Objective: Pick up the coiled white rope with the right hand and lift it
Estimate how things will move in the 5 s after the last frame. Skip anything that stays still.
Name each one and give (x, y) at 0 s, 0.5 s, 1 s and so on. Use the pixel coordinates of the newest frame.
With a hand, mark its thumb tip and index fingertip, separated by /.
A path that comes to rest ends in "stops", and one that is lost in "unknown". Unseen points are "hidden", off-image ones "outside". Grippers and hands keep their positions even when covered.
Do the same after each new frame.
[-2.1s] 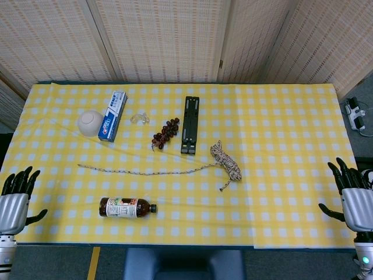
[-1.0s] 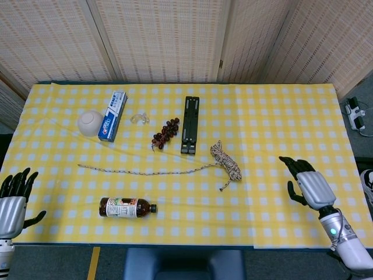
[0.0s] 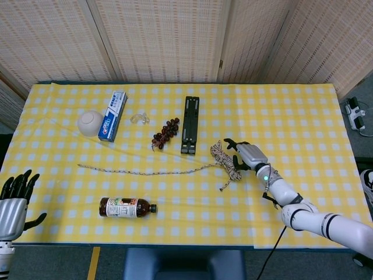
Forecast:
coiled white speckled rope: (221, 162) (215, 169) (213, 171) (213, 171) (213, 171) (213, 171) (214, 171) (215, 168) (215, 166) (212, 166) (209, 166)
left robot hand: (46, 214)/(39, 174) (47, 214)/(41, 174) (49, 213)/(43, 174) (49, 215)/(42, 176) (47, 216)/(39, 177) (48, 216)/(41, 177) (51, 213)/(46, 174) (70, 197)/(70, 167) (89, 179)/(93, 161) (95, 172)/(97, 160) (98, 174)/(100, 164)
right robot hand: (235, 156)/(224, 140) (220, 169)/(207, 155) (228, 173)/(217, 148) (231, 180)/(221, 153) (224, 178)/(215, 158) (224, 177)/(216, 160) (223, 175)/(218, 162) (224, 172)/(220, 161) (223, 169)/(219, 159) (221, 169)/(216, 159) (218, 169)/(213, 159)

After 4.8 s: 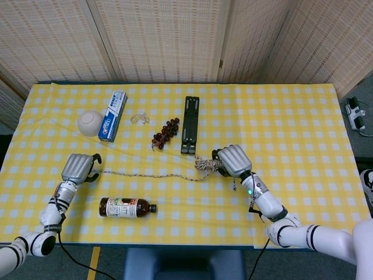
coiled white speckled rope: (210, 166) (209, 166) (209, 166) (209, 166) (207, 166) (197, 177) (179, 191) (173, 185) (176, 162) (182, 145) (187, 150)
left robot hand: (98, 174)/(100, 163) (99, 173)/(100, 166) (99, 173)/(99, 169) (99, 173)/(99, 169) (100, 171)/(100, 167) (104, 162)/(104, 159) (131, 151)/(132, 147) (159, 162)/(161, 158) (149, 178)/(151, 174) (128, 183)/(129, 180) (109, 175)/(110, 171)
right robot hand: (219, 169)/(213, 159) (217, 169)/(212, 159) (217, 169)/(213, 159) (218, 169)/(213, 159) (215, 170)/(211, 160) (205, 181)/(200, 170) (187, 197)/(181, 185) (175, 190)/(174, 177) (178, 170)/(181, 156) (185, 157)/(190, 141) (190, 161)/(192, 142)

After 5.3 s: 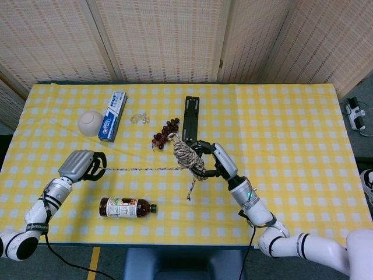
coiled white speckled rope: (188, 159) (180, 178) (170, 190) (161, 194) (167, 177) (172, 159) (178, 163) (178, 169) (181, 169) (185, 167) (192, 166)
left robot hand: (104, 170)/(105, 167) (110, 162)/(110, 159) (133, 150)/(135, 146) (165, 160)/(167, 156) (170, 178)/(171, 174) (156, 184)/(157, 181) (135, 174)/(136, 170) (130, 171)/(132, 166) (98, 173)/(98, 156) (58, 176)/(55, 145) (39, 199)/(34, 169)
right robot hand: (191, 168)/(189, 148) (187, 186)/(181, 169) (177, 196)/(170, 182) (164, 200)/(160, 187) (165, 185)/(163, 171) (173, 169)/(178, 152) (179, 171)/(181, 153) (181, 177)/(178, 159) (184, 176)/(181, 158) (188, 174)/(186, 156) (194, 173)/(192, 154)

